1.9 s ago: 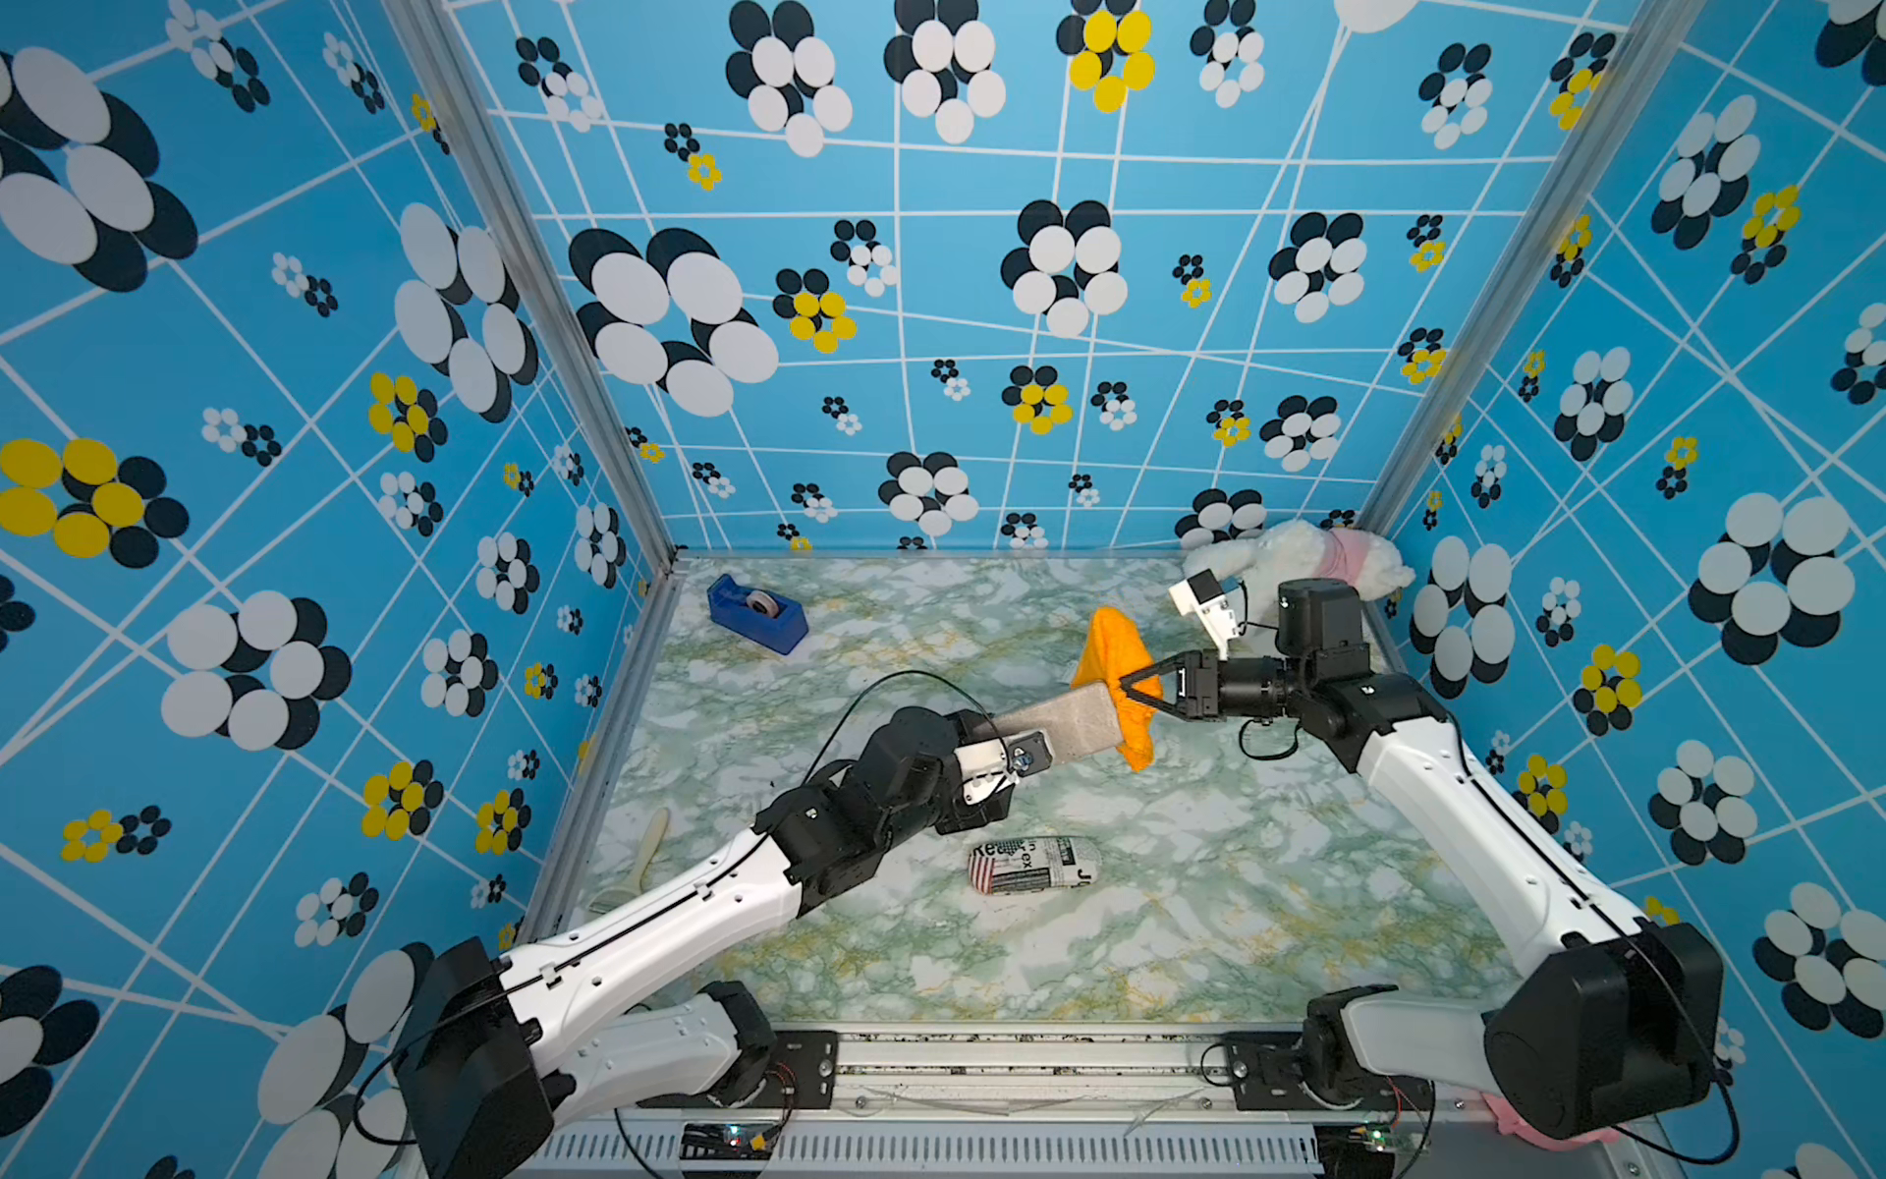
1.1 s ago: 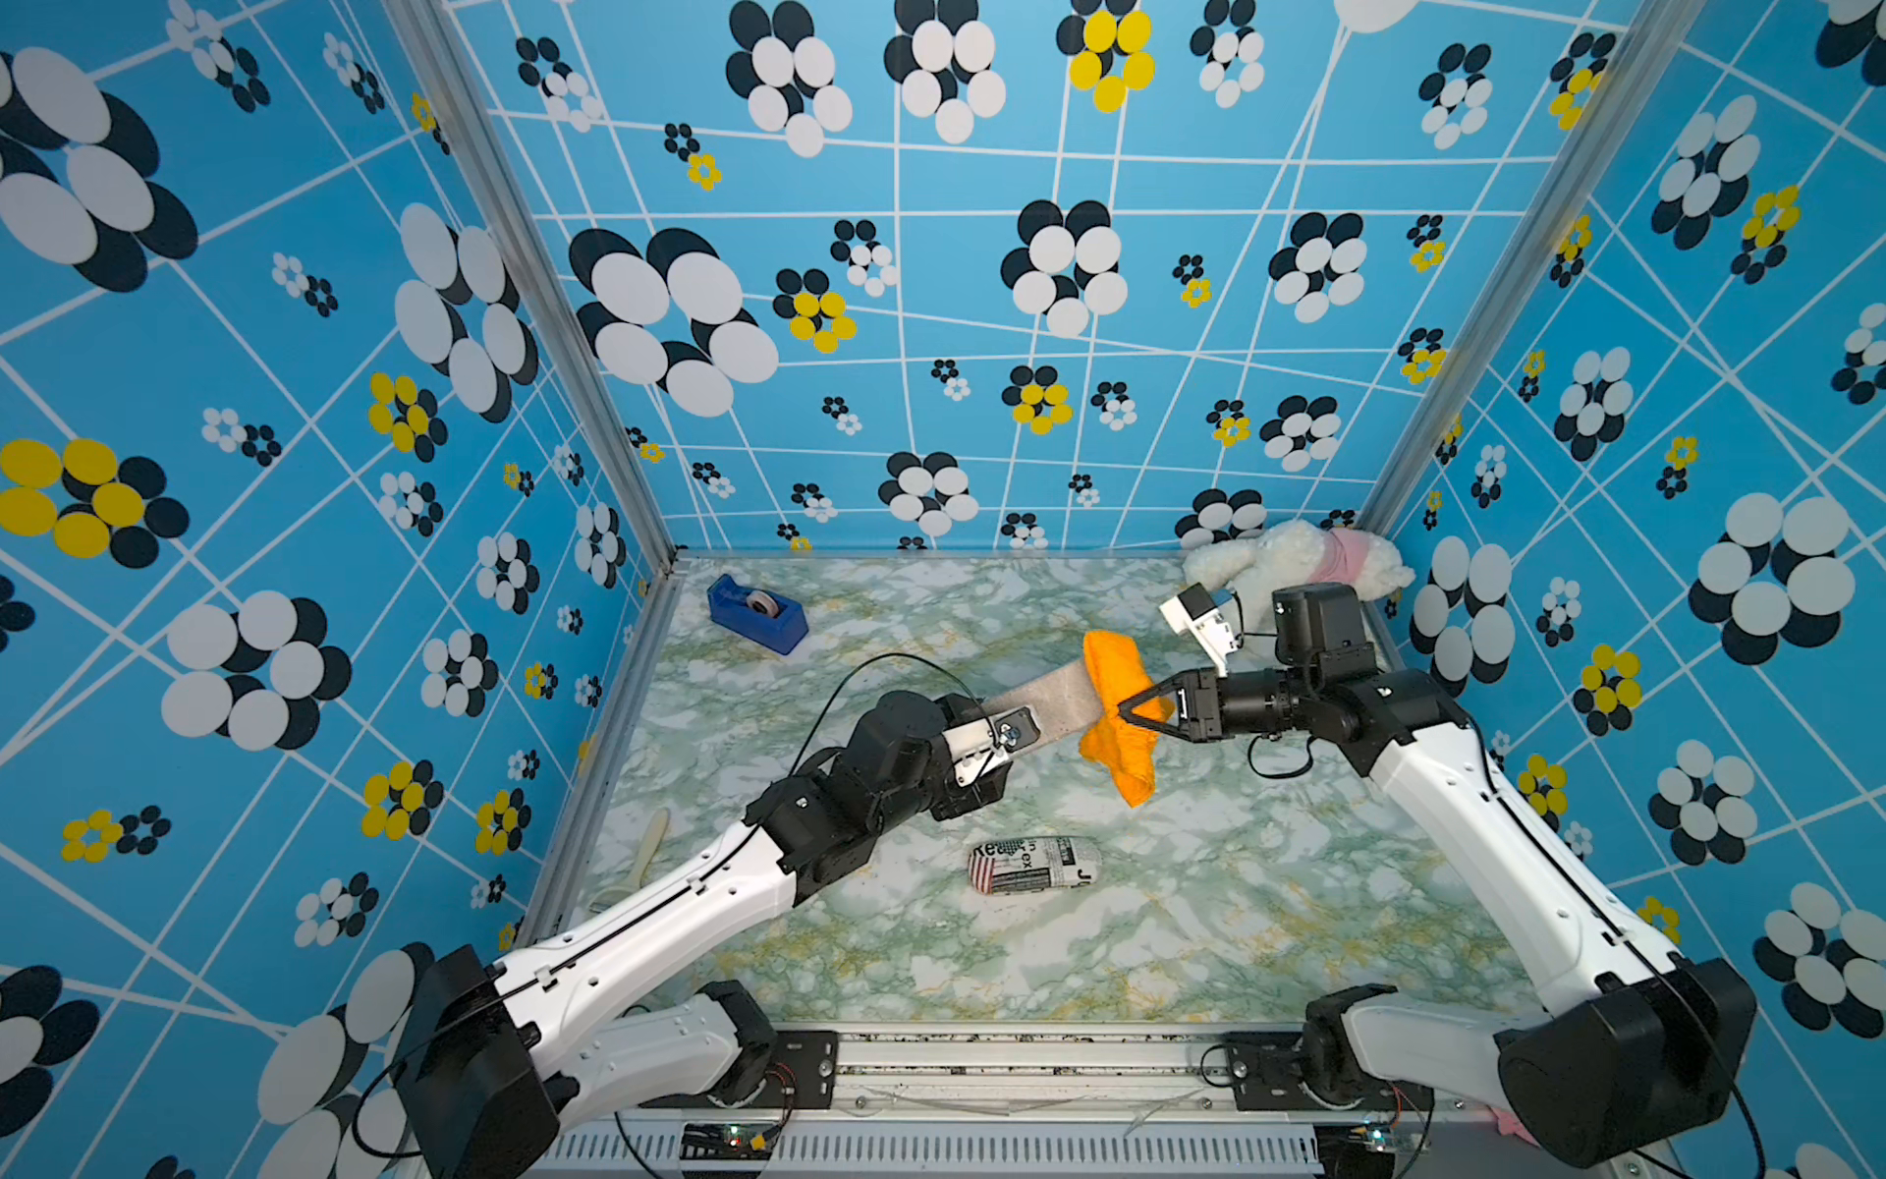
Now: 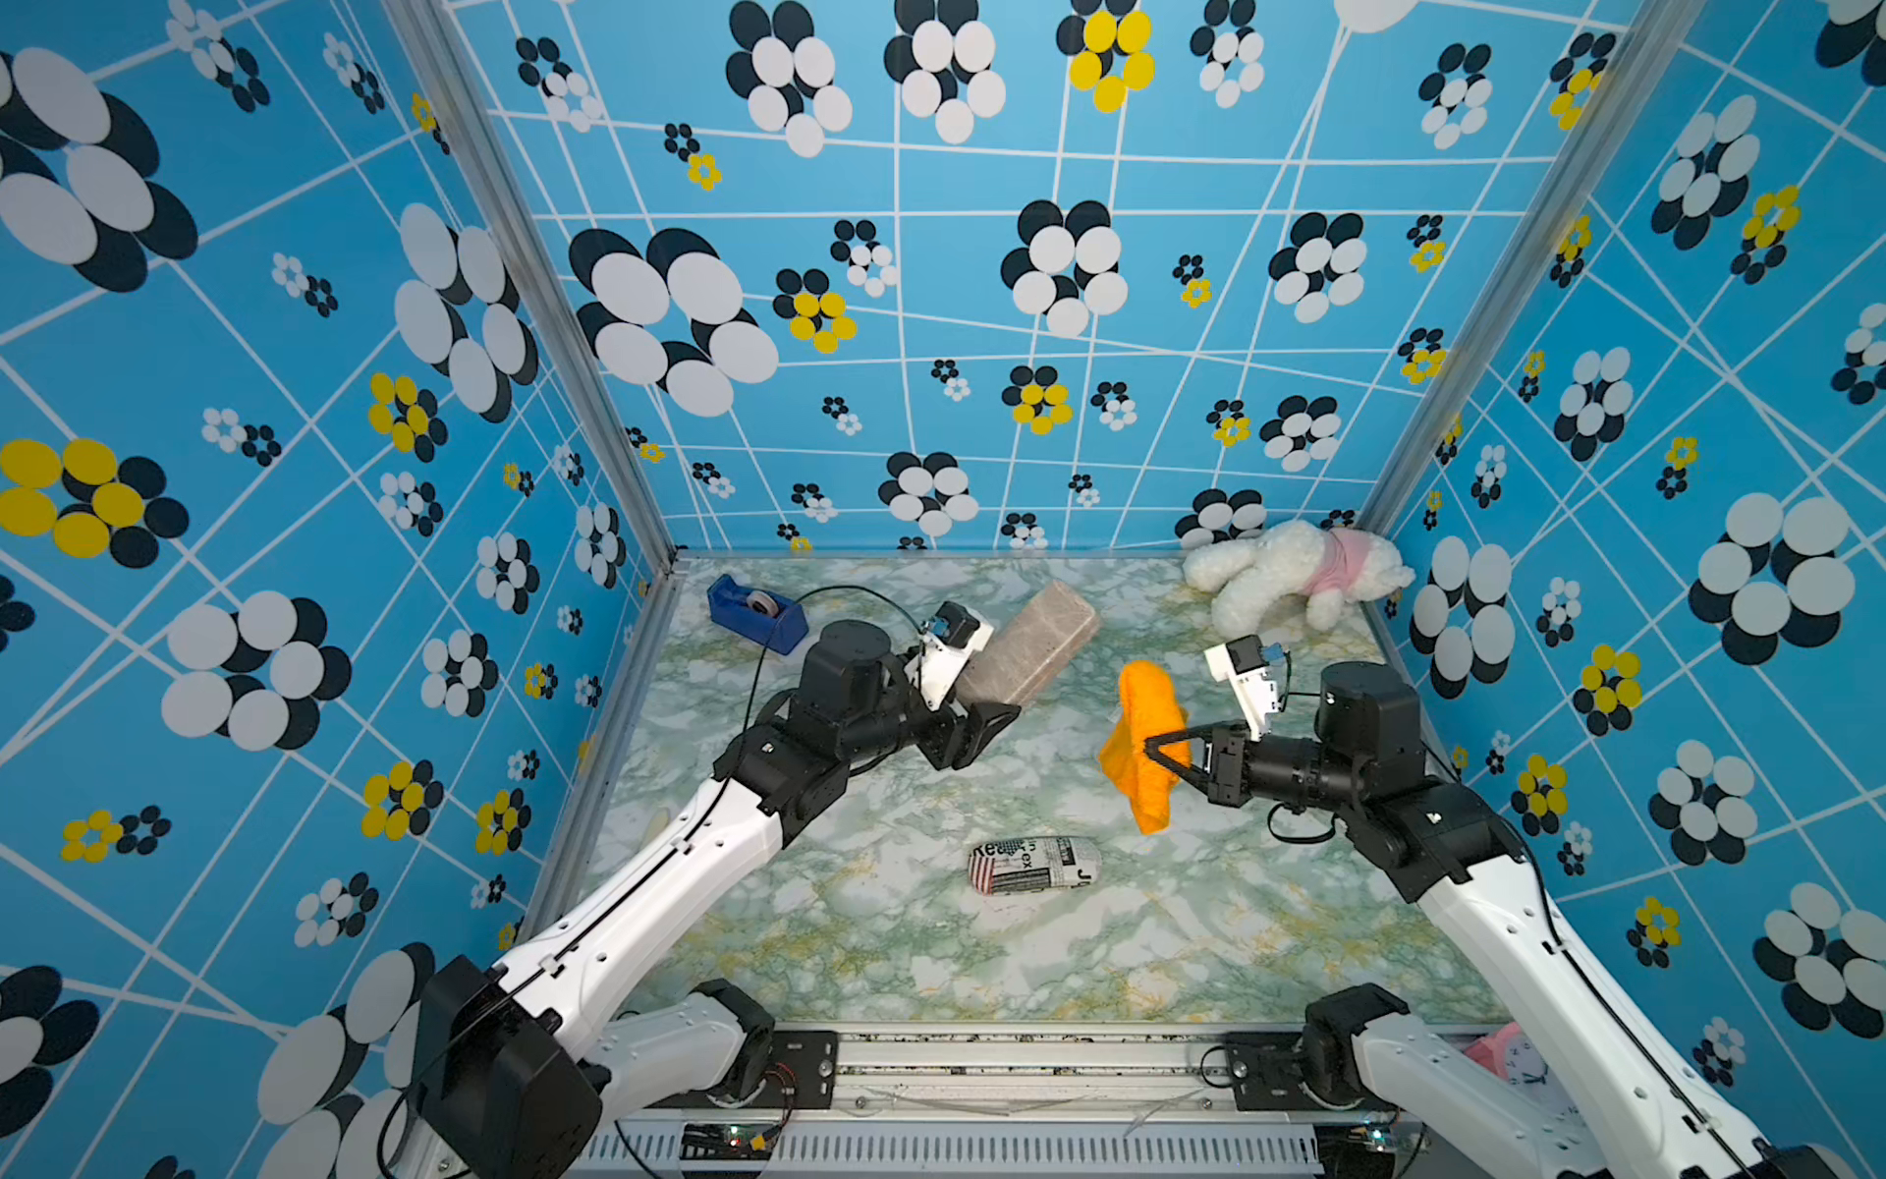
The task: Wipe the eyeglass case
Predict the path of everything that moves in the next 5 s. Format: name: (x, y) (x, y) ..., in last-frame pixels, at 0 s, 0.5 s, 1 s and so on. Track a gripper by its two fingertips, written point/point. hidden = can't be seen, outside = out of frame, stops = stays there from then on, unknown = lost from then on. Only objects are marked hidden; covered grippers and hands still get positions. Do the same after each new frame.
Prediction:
grey eyeglass case: (1025, 648) (1090, 610) (1099, 584) (1097, 586) (1091, 579) (1083, 575) (1081, 579) stops
orange cloth: (1143, 743) (1146, 666) (1129, 628) (1164, 569) (1140, 607) (1145, 562) (1125, 616) (1145, 561) (1155, 552) (1103, 672) (1116, 652)
robot's left gripper: (979, 670)/(1017, 709) (1057, 656)/(1063, 654) (1081, 648)/(1078, 629) (1087, 655)/(1086, 636) (1077, 646)/(1075, 625) (1081, 648)/(1078, 629) (1078, 652)/(1076, 631) (1080, 656)/(1076, 637) (1080, 662)/(1076, 642) (1075, 655)/(1072, 634) (1074, 648)/(1073, 623)
robot's right gripper: (1145, 745)/(1148, 744) (1152, 686)/(1155, 684) (1104, 643)/(1107, 640) (1162, 543)/(1165, 541) (1087, 670)/(1089, 666) (1131, 560)/(1133, 558) (1103, 621)/(1105, 618) (1123, 585)/(1126, 582) (1136, 543)/(1139, 541) (1084, 690)/(1086, 686) (1070, 699)/(1072, 695)

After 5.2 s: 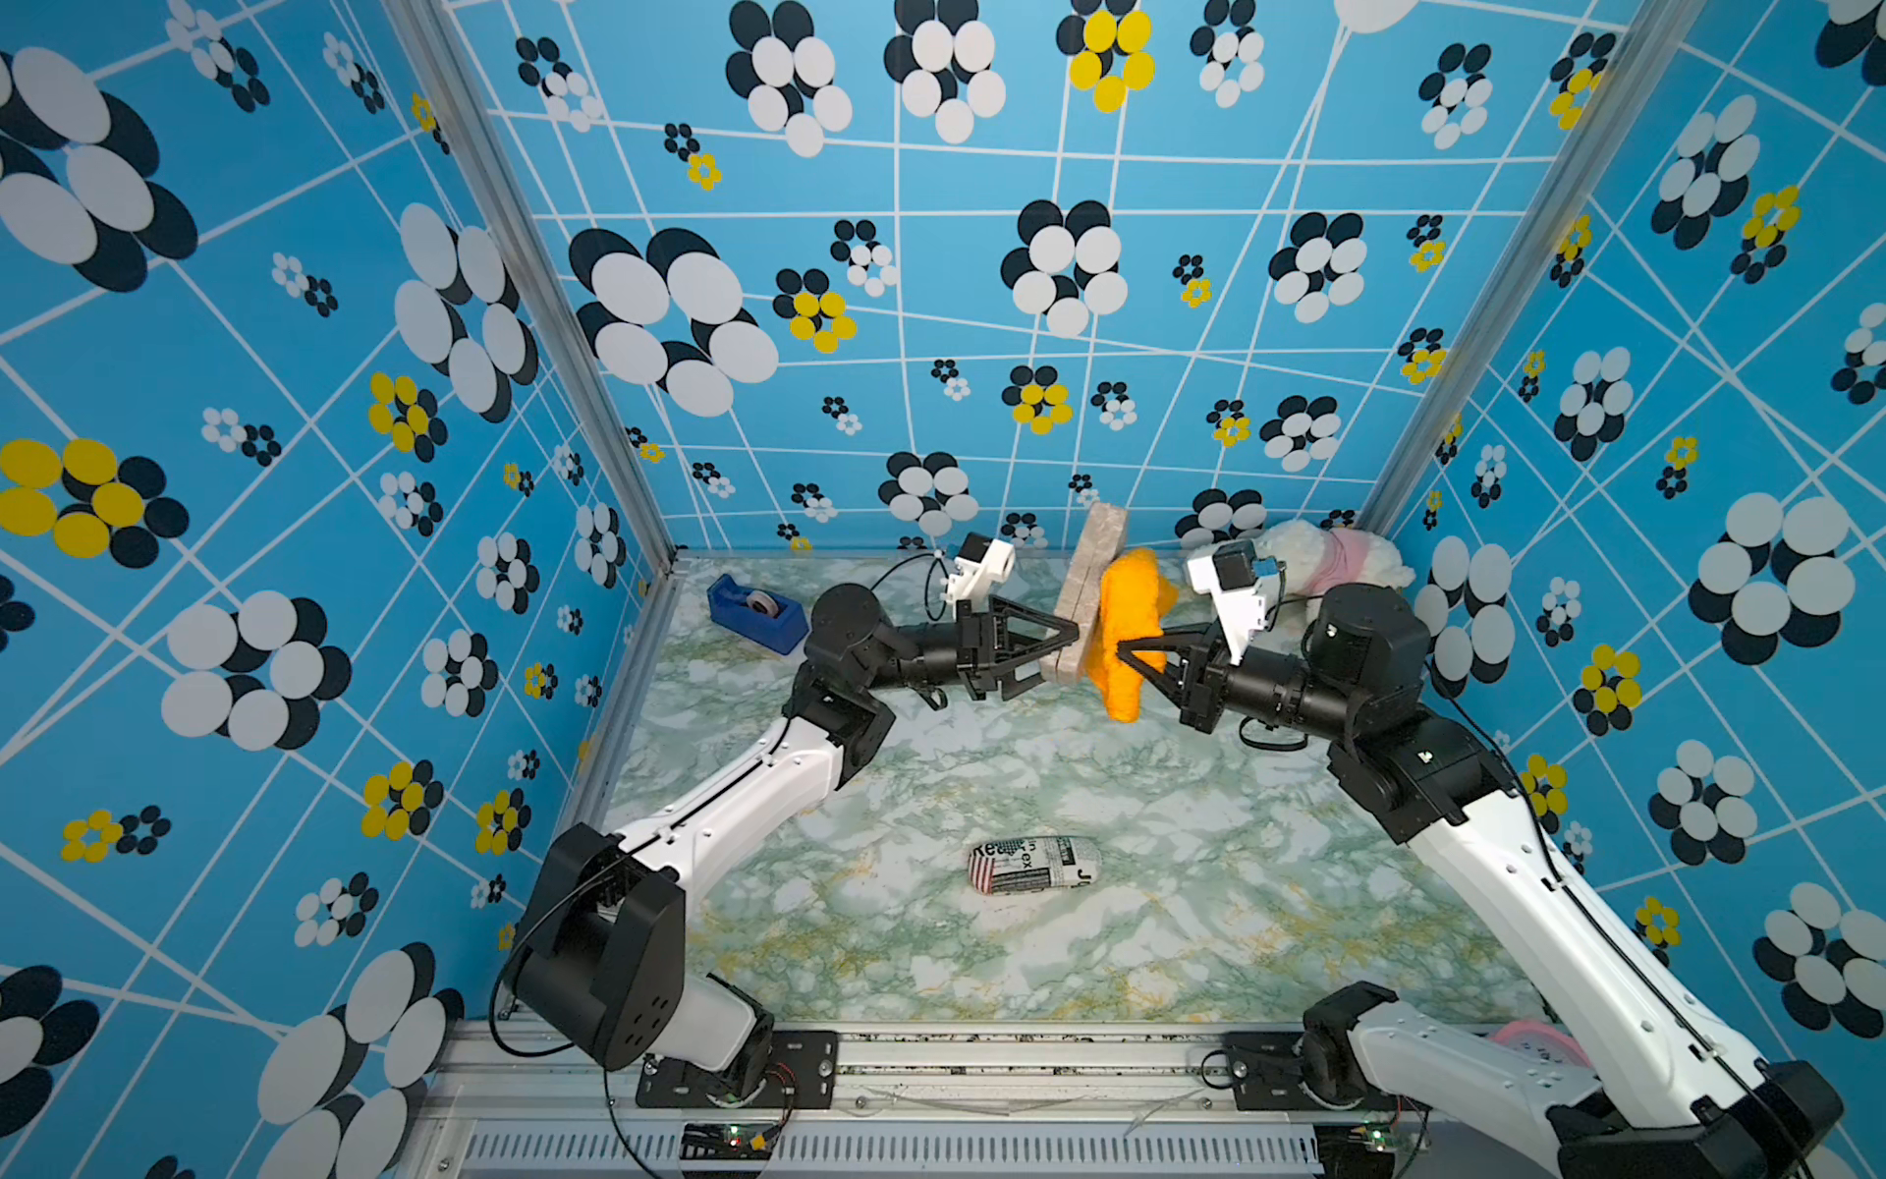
grey eyeglass case: (1084, 592) (1087, 616) (1084, 672) (1051, 676) hidden hidden hidden hidden hidden (1017, 740) (1020, 740)
orange cloth: (1129, 628) (1164, 560) (1188, 578) (1178, 623) (1166, 664) (1166, 691) (1172, 696) (1173, 693) (1174, 683) stops
robot's left gripper: (1076, 655)/(1075, 631) (1077, 682)/(1077, 659) (1059, 729)/(1066, 718) (1032, 707)/(1062, 696) (971, 732)/(1014, 705) (974, 766)/(1007, 730) (1015, 773)/(1046, 736) (1023, 784)/(1070, 734) (965, 674)/(1033, 659) (989, 671)/(1004, 732) (1010, 690)/(998, 752)
robot's right gripper: (1117, 647)/(1119, 644) (1139, 578)/(1142, 575) (1167, 589)/(1171, 587) (1160, 625)/(1163, 624) (1150, 679)/(1153, 679) (1155, 691)/(1158, 691) (1158, 703)/(1161, 704) (1160, 701)/(1164, 701) (1168, 684)/(1171, 685) stops

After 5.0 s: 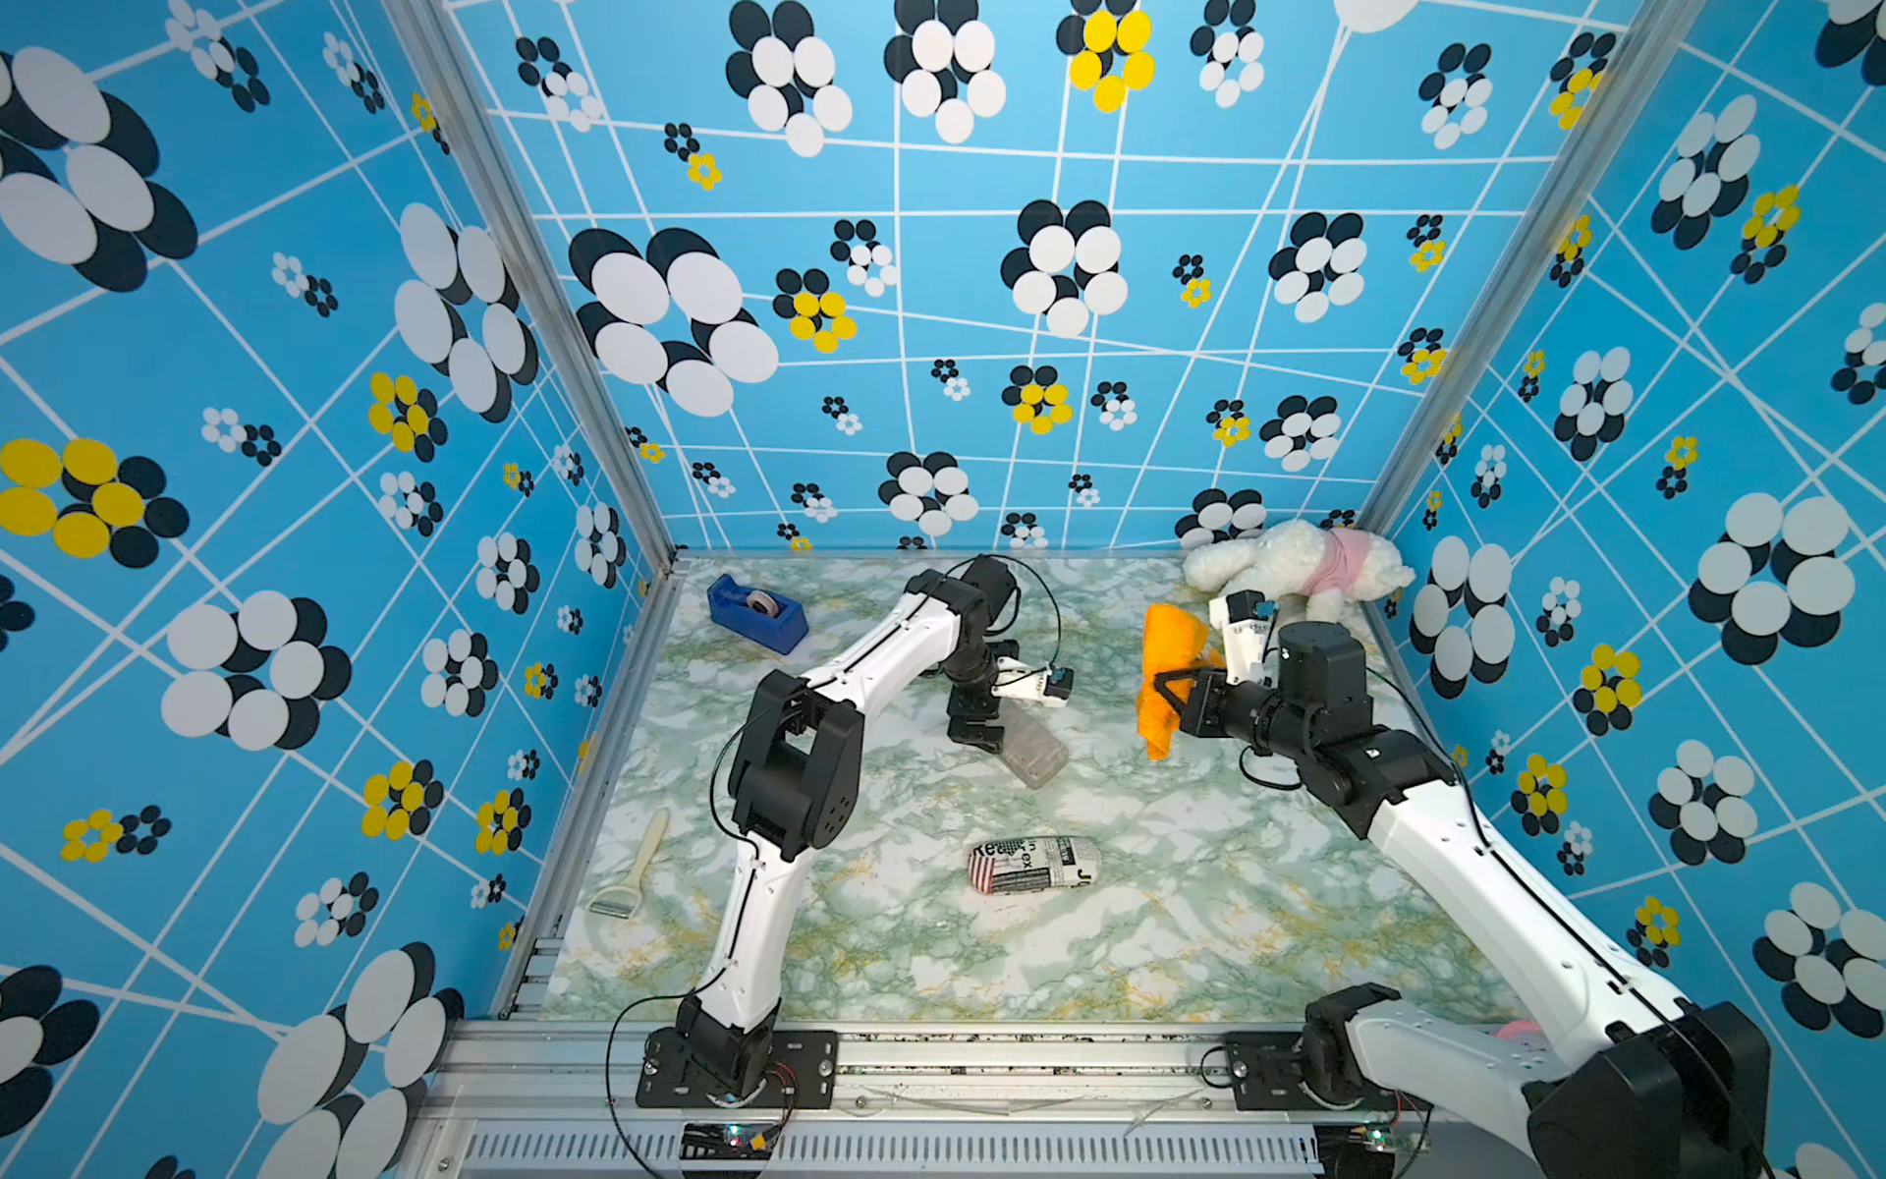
grey eyeglass case: (1020, 740) (1021, 743) (1023, 743) (1023, 748) (1023, 754) (1021, 758) (1017, 758) (1017, 760) (1024, 765) (1041, 771) (1048, 766)
orange cloth: (1170, 678) (1156, 685) (1152, 687) (1162, 688) (1173, 689) (1177, 690) (1173, 690) (1173, 690) (1162, 697) (1112, 733) (1089, 751)
robot's left gripper: (1010, 690)/(998, 752) (1015, 696)/(997, 755) (1015, 707)/(997, 765) (1031, 730)/(1025, 780) (1041, 741)/(1045, 797) (989, 714)/(994, 771) (981, 726)/(984, 780) (977, 738)/(980, 788) (985, 755)/(988, 795) (1010, 758)/(1017, 801) (1011, 756)/(1021, 797)
robot's right gripper: (1158, 680)/(1162, 680) (1146, 681)/(1150, 681) (1144, 686)/(1148, 686) (1158, 686)/(1162, 686) (1169, 691)/(1173, 691) (1166, 693)/(1170, 693) (1163, 690)/(1167, 691) (1163, 691)/(1167, 691) (1157, 689)/(1161, 690) (1096, 731)/(1100, 733) (1053, 736)/(1056, 738)

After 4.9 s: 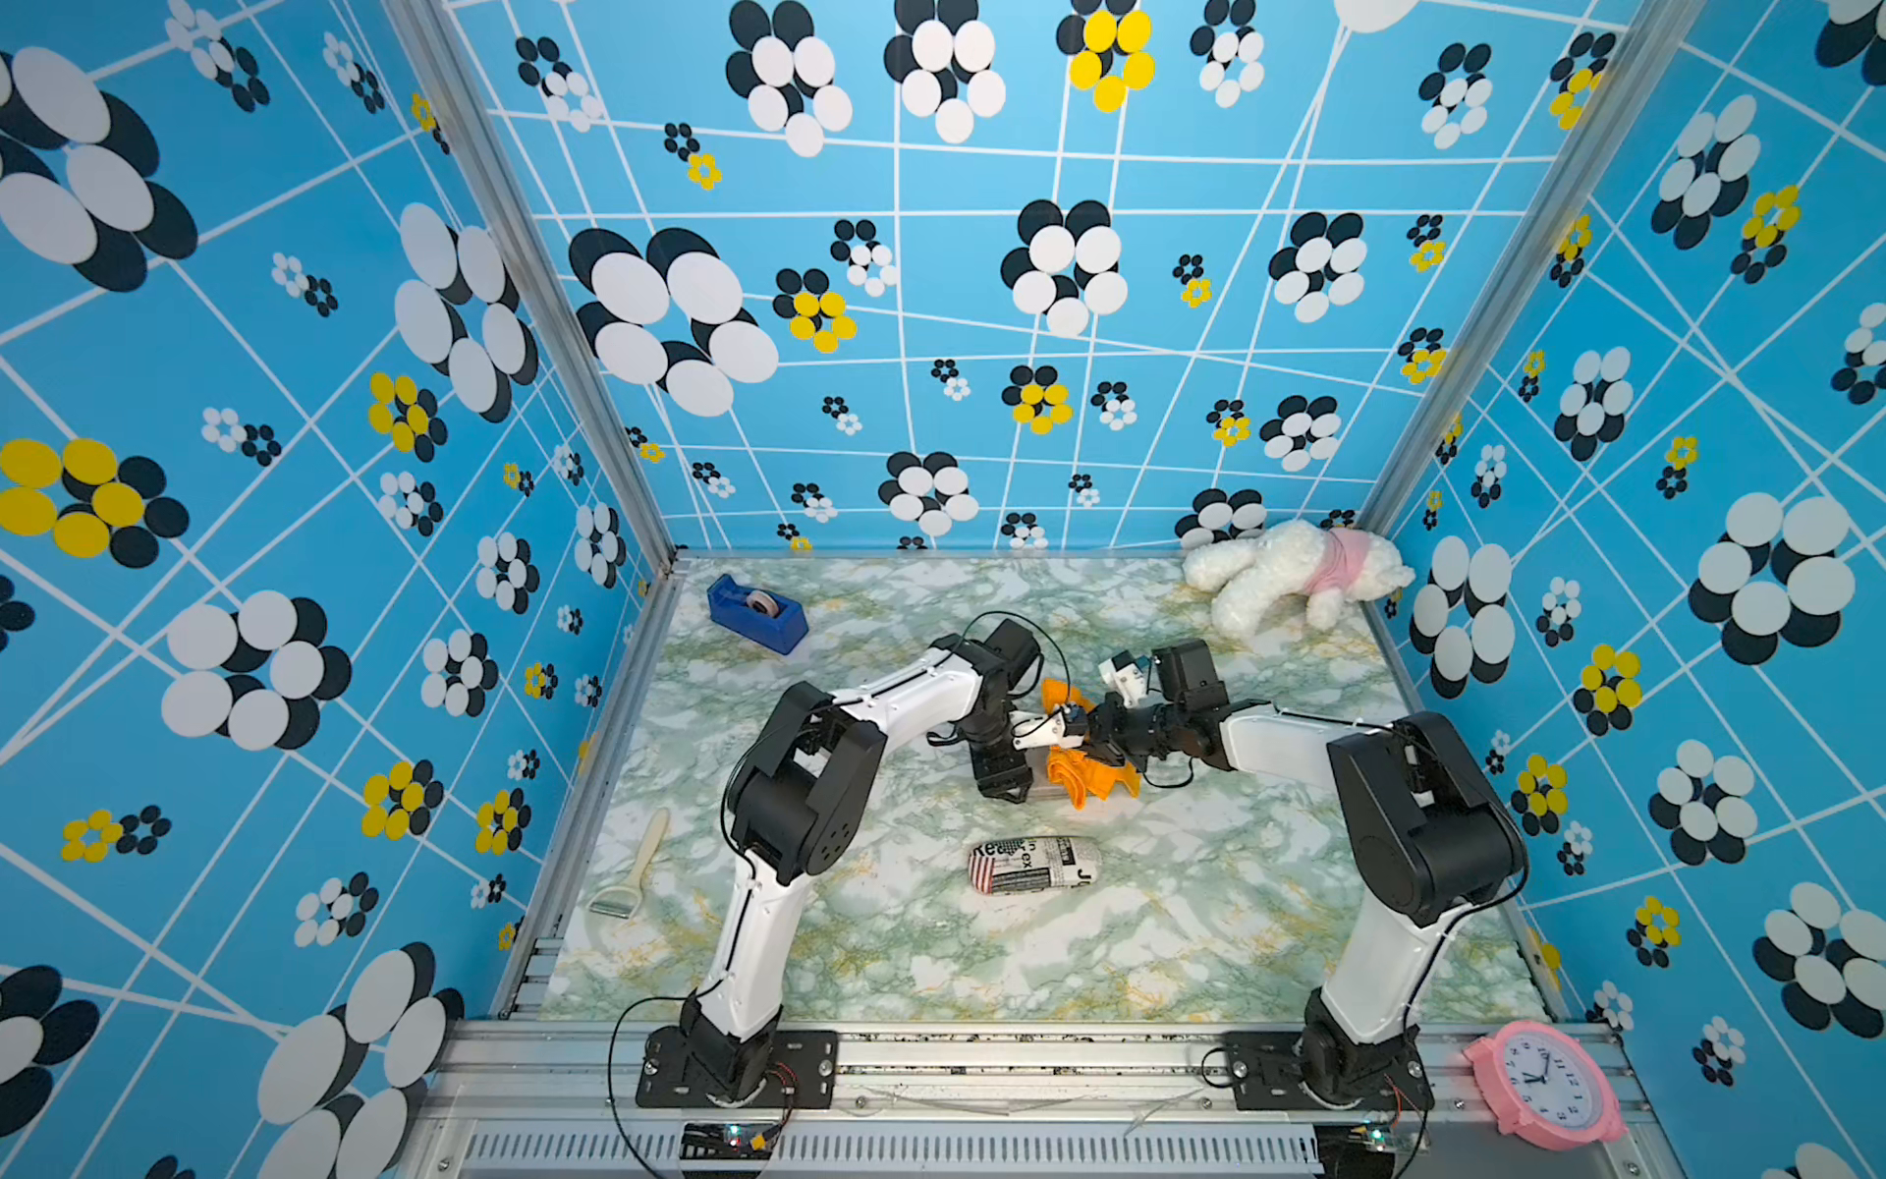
grey eyeglass case: (1046, 766) (1054, 766) (1058, 762) (1062, 756) (1078, 729) (1093, 701) (1104, 699) (1097, 723) (1113, 739) (1089, 748) (1106, 720)
orange cloth: (1081, 752) (1118, 746) (1129, 746) (1146, 738) (1177, 724) (1160, 732) (1183, 692) (1127, 726) (1192, 643) (1188, 606) (1094, 645)
robot's left gripper: (1014, 759)/(1023, 801) (1022, 752)/(1032, 793) (1028, 752)/(1038, 793) (1032, 749)/(1043, 790) (1032, 725)/(1050, 764) (1071, 719)/(1095, 739) (1063, 737)/(1088, 757) (1059, 750)/(1084, 771) (1060, 770)/(1081, 795) (1027, 735)/(1042, 793) (1049, 677)/(1048, 724)
robot's right gripper: (1058, 740)/(1060, 742) (1090, 732)/(1092, 735) (1057, 748)/(1060, 750) (1124, 737)/(1127, 739) (1197, 694)/(1200, 695) (1142, 746)/(1145, 745) (1174, 702)/(1178, 701) (1111, 742)/(1115, 741) (1190, 650)/(1195, 650) (1188, 604)/(1192, 604) (1077, 641)/(1081, 641)

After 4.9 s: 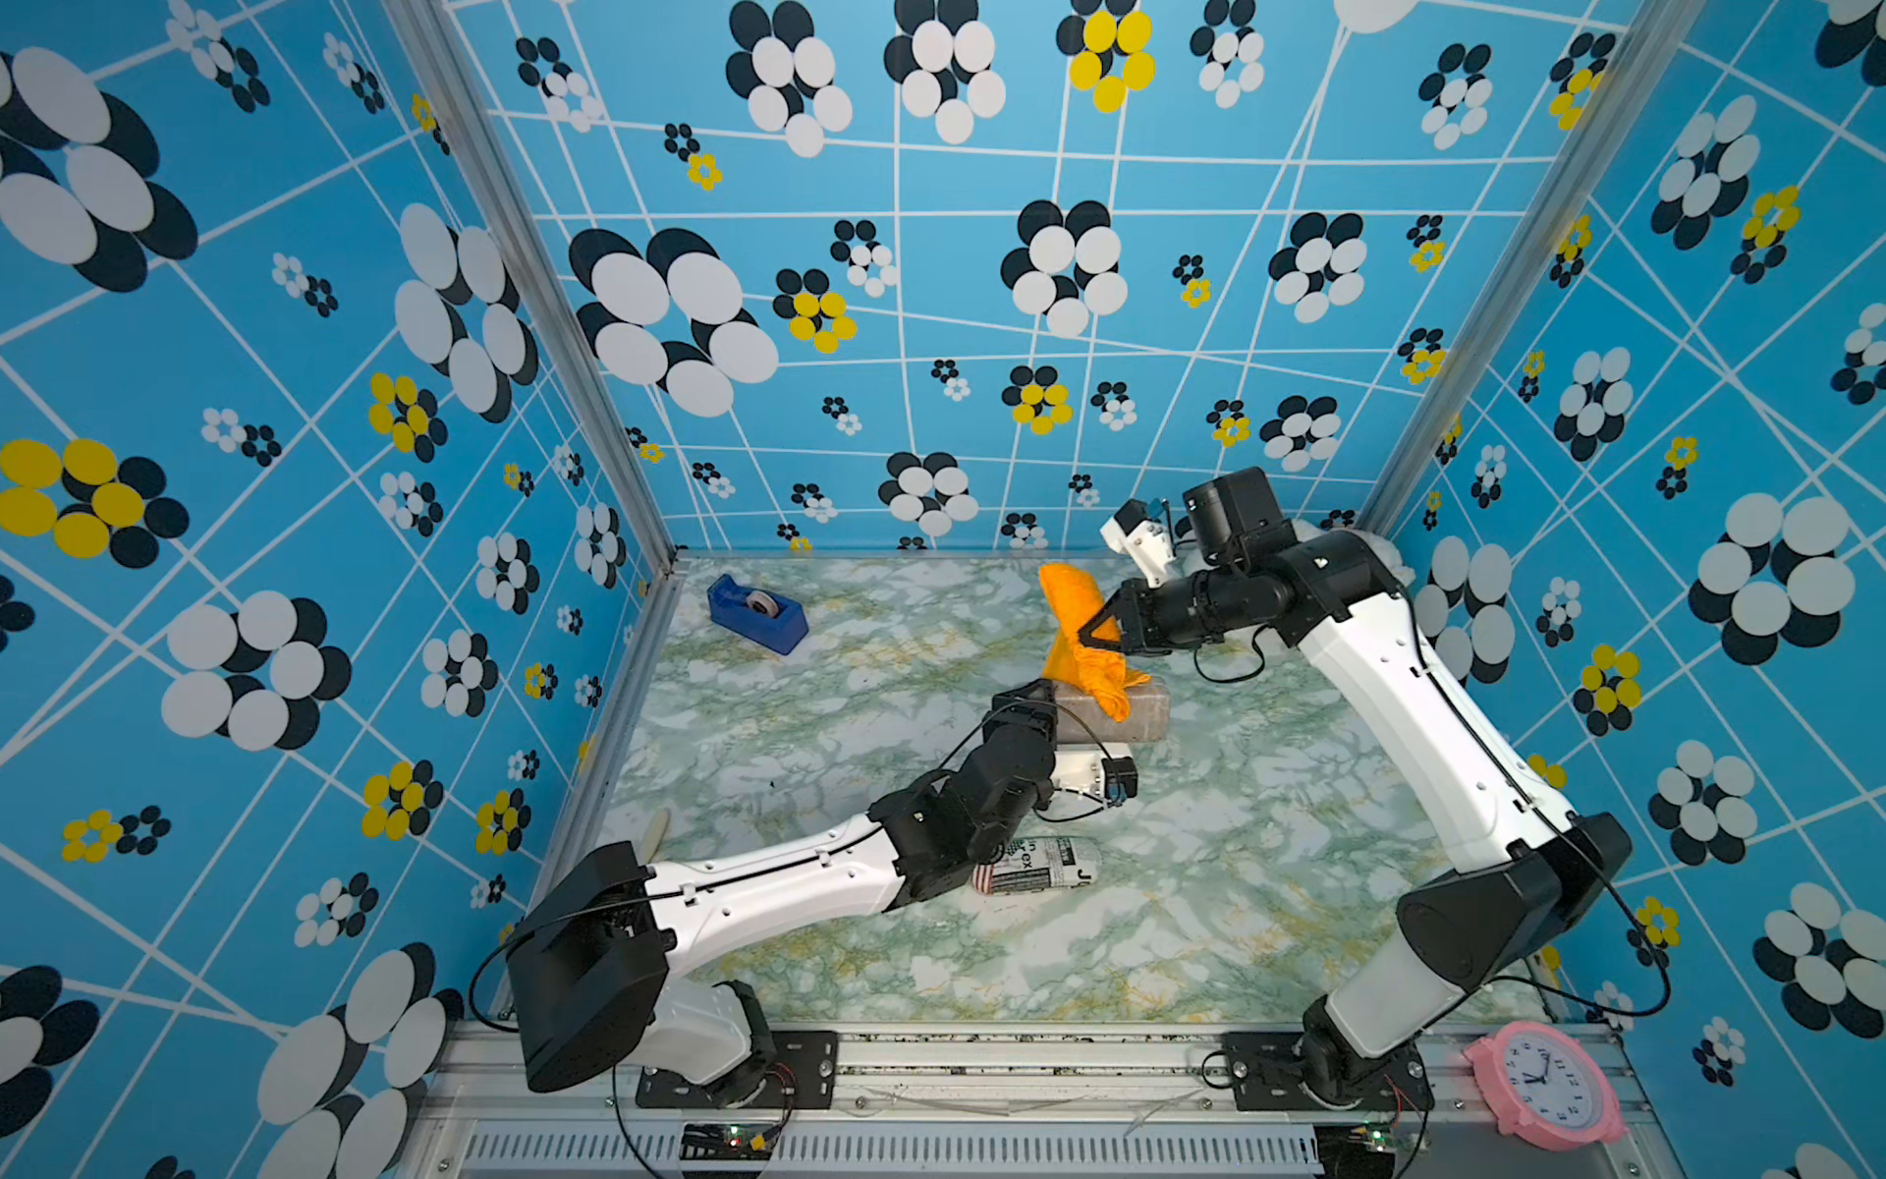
grey eyeglass case: (1108, 719) (1090, 725) (1079, 684) (1079, 705) (1072, 701) (1062, 681) (1051, 676) (1051, 670) (1073, 662) (1061, 693) (1049, 710)
orange cloth: (1084, 640) (1152, 678) (1176, 660) (1100, 673) (1091, 685) (1127, 697) (1139, 720) (1129, 666) (1114, 651) (1167, 595) (1123, 643)
robot's left gripper: (1047, 682)/(1048, 731) (1038, 690)/(1032, 736) (1021, 662)/(1024, 708) (1025, 670)/(1027, 715) (1010, 671)/(1012, 718) (1003, 658)/(1012, 705) (990, 659)/(1006, 707) (1000, 687)/(1032, 729) (1041, 701)/(1061, 736) (1023, 726)/(1043, 760) (1010, 740)/(1030, 776)
robot's right gripper: (1084, 637)/(1088, 637) (1149, 675)/(1153, 676) (1176, 657)/(1180, 658) (1059, 667)/(1063, 667) (1148, 668)/(1152, 668) (1135, 681)/(1138, 682) (1137, 735)/(1139, 736) (1148, 648)/(1149, 649) (1101, 644)/(1101, 645) (1171, 594)/(1172, 594) (1122, 643)/(1122, 644)

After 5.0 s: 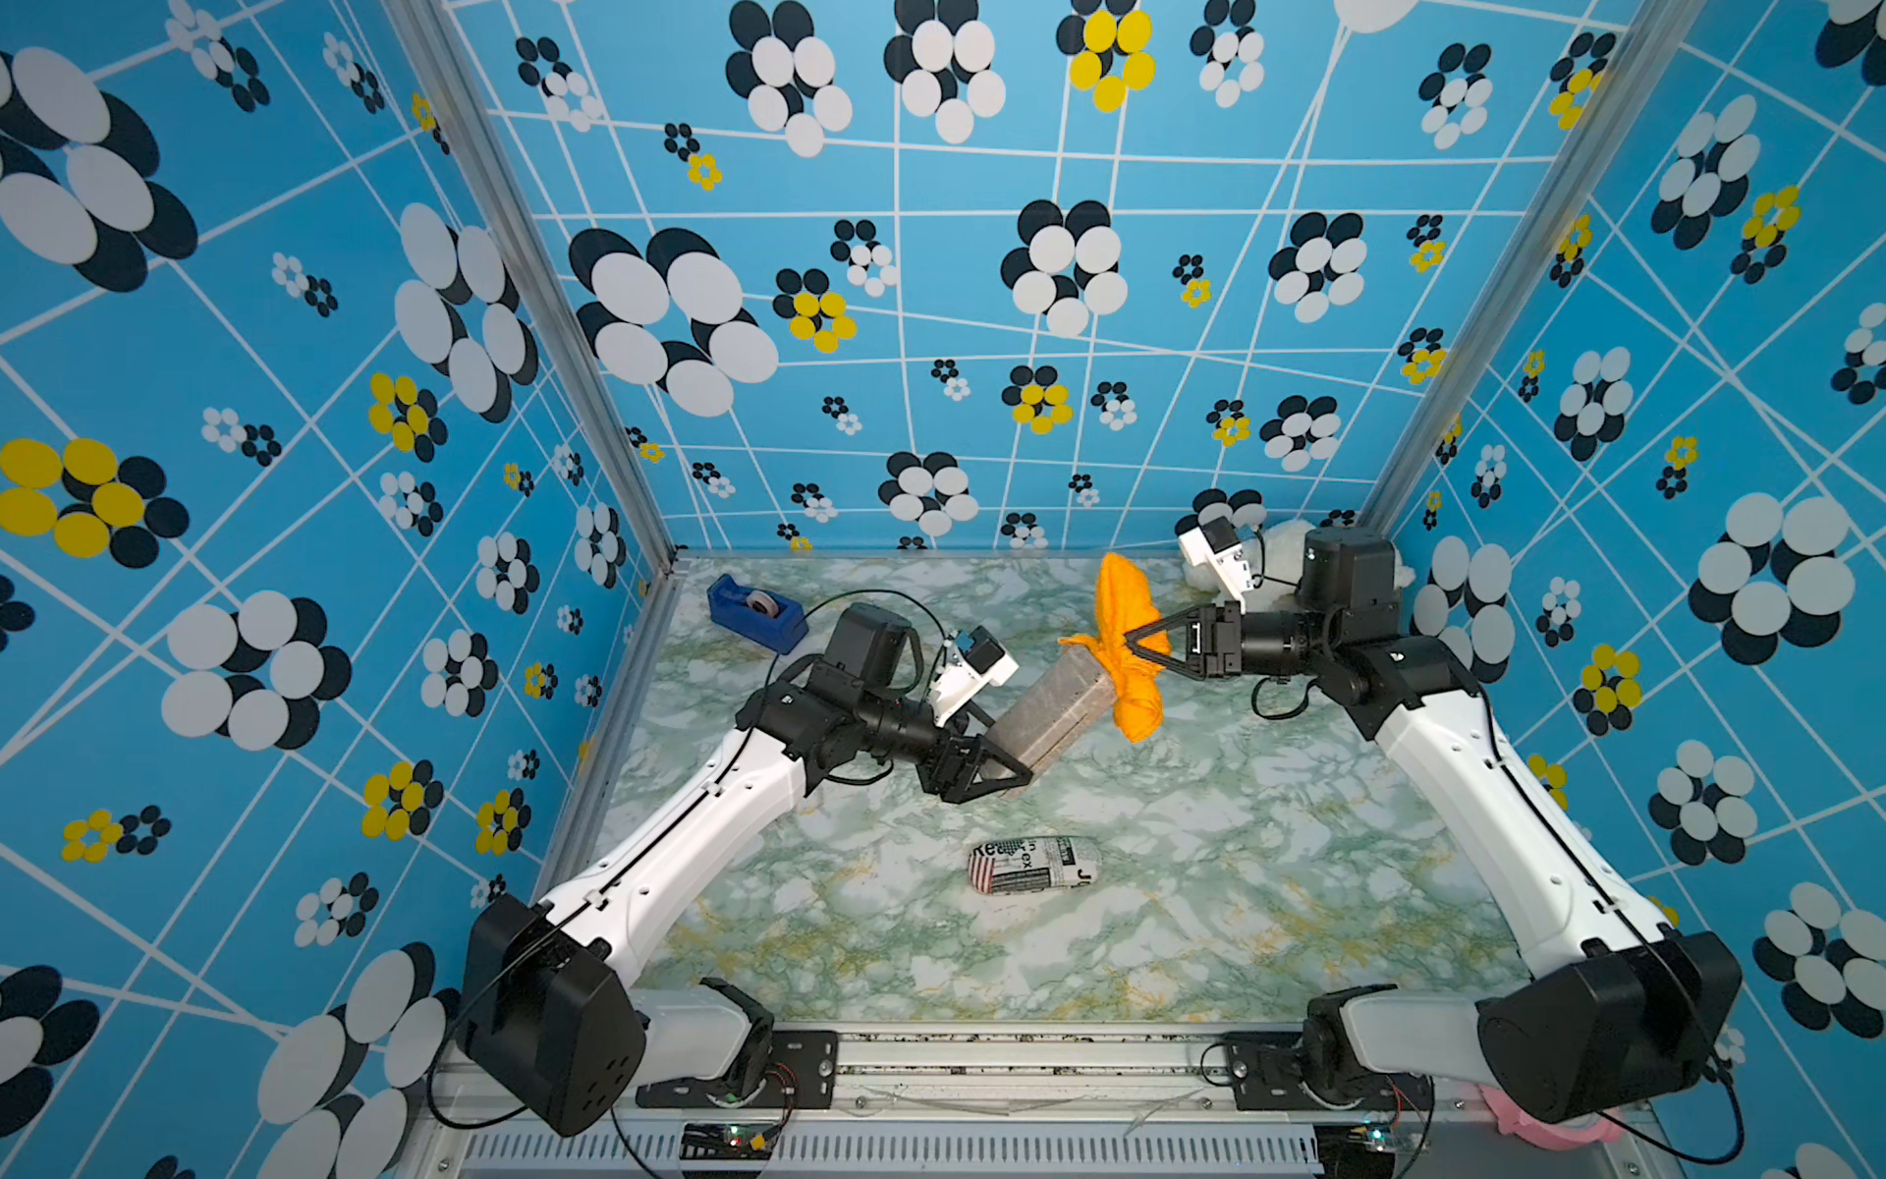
grey eyeglass case: (1049, 710) (1064, 716) (1064, 725) (1075, 743) (1081, 753) (1070, 730) (1063, 713) (1073, 713) (1043, 772) stops
orange cloth: (1123, 643) (1105, 660) (1125, 658) (1108, 640) (1121, 665) (1144, 690) (1165, 704) (1214, 678) (1208, 751) (1220, 819) (1210, 817)
robot's left gripper: (1010, 740)/(1030, 776) (1021, 739)/(1037, 783) (1022, 751)/(1037, 796) (1027, 763)/(1041, 807) (1029, 767)/(1042, 811) (1018, 757)/(1037, 795) (1007, 732)/(1030, 768) (1024, 706)/(1039, 753) (1006, 755)/(1008, 800) (991, 752)/(995, 795) (991, 749)/(995, 792)
robot's right gripper: (1122, 643)/(1122, 644) (1103, 660)/(1104, 661) (1139, 640)/(1142, 640) (1106, 655)/(1108, 655) (1126, 676)/(1128, 674) (1139, 695)/(1142, 694) (1154, 709)/(1156, 708) (1211, 679)/(1216, 680) (1203, 743)/(1208, 744) (1206, 814)/(1212, 813) (1187, 816)/(1196, 815)

